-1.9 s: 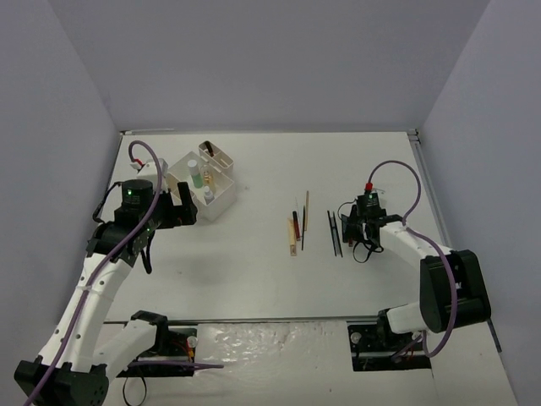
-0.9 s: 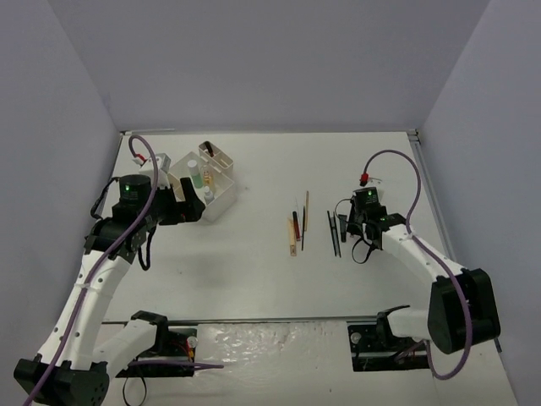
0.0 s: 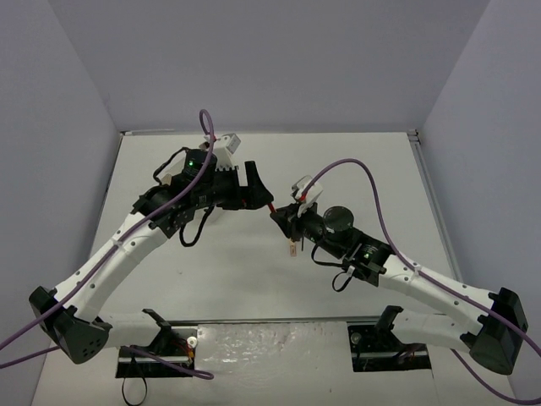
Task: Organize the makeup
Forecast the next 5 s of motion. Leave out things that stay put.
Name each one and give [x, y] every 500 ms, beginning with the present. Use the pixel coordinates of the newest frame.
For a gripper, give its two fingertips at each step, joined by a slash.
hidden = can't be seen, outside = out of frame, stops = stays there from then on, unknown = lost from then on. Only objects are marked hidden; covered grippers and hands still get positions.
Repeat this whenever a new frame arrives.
red lip gloss with black cap: [270, 205] [267, 203] [256, 196] [231, 165] [208, 131] [211, 145] [215, 152] stops
robot's left gripper: [247, 196]/[271, 197] [262, 195]/[269, 195] [260, 191]/[264, 191] [216, 146]/[220, 145] [202, 119]/[206, 119] [206, 135]/[209, 135] [189, 132]/[215, 129] [152, 160]/[187, 155] [152, 216]/[185, 213] [152, 215]/[186, 212] [158, 215]/[191, 212]
robot's right gripper: [272, 213]/[275, 210] [268, 212]/[271, 209] [258, 220]/[279, 199] [272, 221]/[301, 203] [279, 232]/[308, 215] [282, 232]/[311, 216] [290, 236]/[313, 228] [299, 230]/[304, 229] [297, 236]/[301, 235] [295, 235]/[299, 235] [294, 230]/[297, 229]

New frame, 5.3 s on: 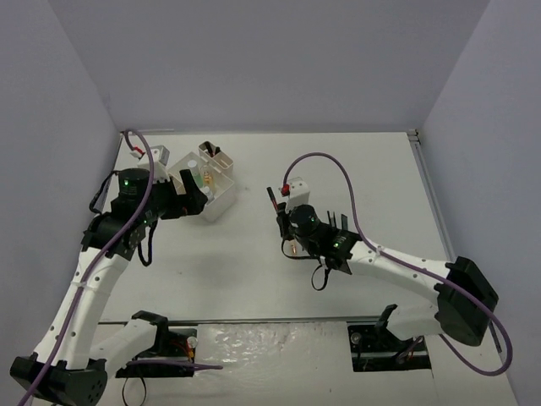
red lip gloss with black cap: [274, 202] [253, 204] [252, 206] [253, 203] [245, 192] [215, 144] [210, 146] hidden hidden [212, 151] [212, 151]
robot's left gripper: [175, 201]/[205, 197] [222, 188]/[248, 183] [242, 195]/[257, 192] [251, 193]/[254, 192] [242, 180]/[245, 180] [208, 133]/[213, 133] [205, 132]/[209, 132] [200, 143]/[216, 143] [164, 119]/[197, 115] [154, 197]/[188, 194] [150, 210]/[184, 207]
robot's right gripper: [279, 218]/[283, 216] [261, 218]/[265, 215] [259, 219]/[263, 216] [261, 218]/[264, 215] [258, 226]/[285, 206] [274, 227]/[305, 212] [290, 227]/[321, 215] [299, 228]/[330, 220] [314, 233]/[339, 232] [310, 235]/[321, 236] [300, 243]/[308, 243]

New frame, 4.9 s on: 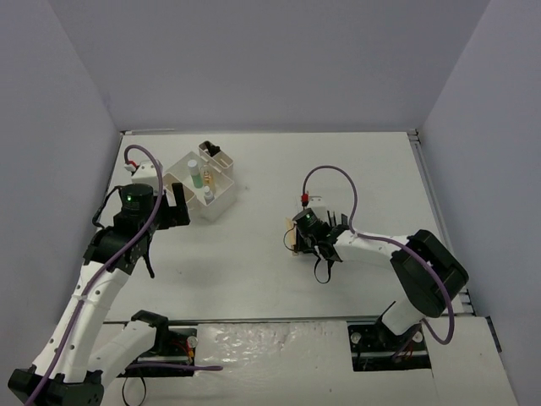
thin black makeup brush: [303, 228] [303, 228] [299, 225] [279, 208] [258, 201] [244, 204] [240, 203] [223, 194] [190, 180] [165, 170] [169, 174]
robot's left gripper: [150, 210]/[184, 207] [150, 210]/[183, 207] [150, 210]/[183, 207] [167, 202]/[198, 199] [210, 195]/[234, 188] [226, 189]/[245, 184] [239, 185]/[241, 185] [214, 173]/[216, 173] [151, 148]/[153, 148] [154, 151]/[156, 150] [151, 161]/[162, 156]
robot's right gripper: [301, 243]/[309, 243] [303, 241]/[308, 241] [306, 242]/[307, 242] [297, 230]/[298, 230] [266, 219]/[267, 218] [255, 222]/[256, 221] [252, 222]/[254, 221] [248, 230]/[275, 209] [275, 226]/[305, 211] [294, 228]/[326, 217] [315, 230]/[347, 228]

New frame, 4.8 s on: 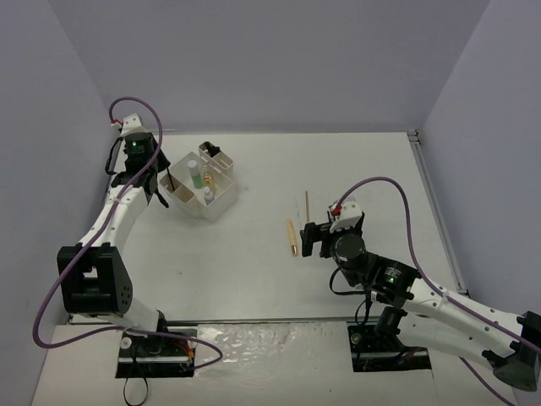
black makeup pencil: hidden hidden hidden hidden hidden hidden hidden hidden hidden [259, 217] [241, 215]
robot's left gripper: [154, 158]/[160, 156] [139, 163]/[163, 151] [143, 201]/[170, 191] [144, 210]/[172, 201] [145, 210]/[173, 201] [146, 210]/[174, 201] [146, 210]/[174, 201] [147, 210]/[174, 201] [158, 209]/[184, 202] [207, 203]/[231, 200] [224, 205]/[241, 203]
robot's right gripper: [302, 231]/[334, 223] [329, 232]/[356, 235] [324, 244]/[338, 245] [322, 249]/[333, 250] [326, 247]/[336, 247] [325, 242]/[334, 242] [328, 239]/[338, 239] [327, 239]/[332, 239] [322, 240]/[324, 240] [262, 228]/[263, 227] [246, 226]/[248, 224]

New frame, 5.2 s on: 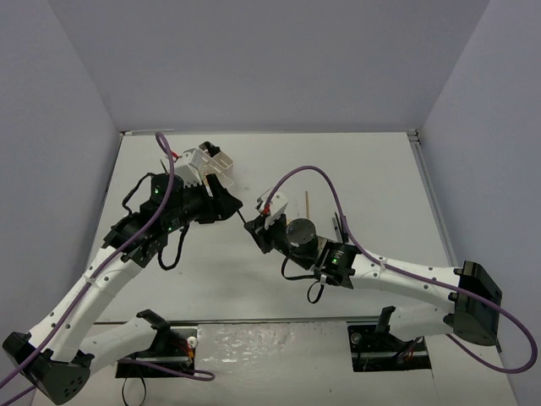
black makeup pencil: [240, 214] [238, 212] [220, 201] [199, 190] [179, 181] [167, 175] [167, 175] hidden [167, 175] stops
robot's left gripper: [227, 204]/[241, 203] [236, 202]/[239, 202] [231, 199]/[233, 199] [164, 158]/[166, 158] [151, 146]/[153, 145] [155, 158]/[161, 156] [141, 163]/[166, 152] [144, 186]/[174, 178] [150, 206]/[179, 199] stops
robot's right gripper: [245, 225]/[247, 223] [241, 225]/[243, 224] [232, 234]/[256, 214] [272, 218]/[305, 206] [305, 220]/[338, 212] [313, 223]/[347, 217] [335, 222]/[366, 226] [343, 239]/[358, 242] [347, 248]/[354, 249] [346, 247]/[351, 248] [340, 247]/[344, 247]

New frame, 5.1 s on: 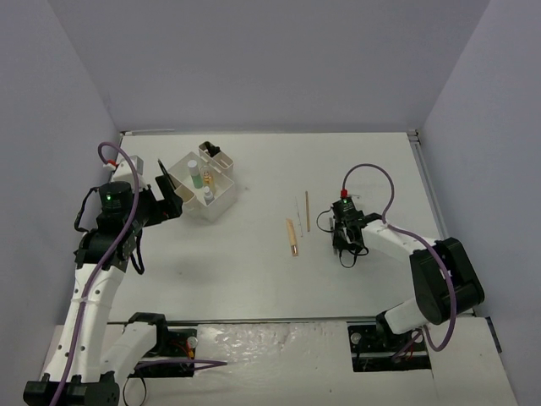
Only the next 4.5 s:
black makeup pencil: hidden hidden [257, 207] [237, 213] [232, 211] [215, 202] [169, 175] [167, 175] [168, 176] hidden
gray makeup pencil: [333, 236] [322, 236] hidden [310, 237] [310, 237] [310, 237] hidden [310, 237] [310, 237] hidden
robot's left gripper: [150, 206]/[179, 199] [156, 206]/[184, 200] [198, 200]/[224, 196] [225, 201]/[244, 199] [233, 197]/[235, 196] [216, 186]/[218, 186] [156, 154]/[158, 153] [155, 147]/[158, 146] [148, 160]/[164, 153] [144, 166]/[175, 154]
robot's right gripper: [338, 246]/[341, 246] [325, 240]/[327, 240] [269, 227]/[271, 226] [245, 231]/[247, 230] [243, 232]/[244, 230] [237, 239]/[264, 218] [275, 235]/[306, 221] [293, 232]/[325, 221] [298, 233]/[330, 225] [292, 237]/[320, 232]

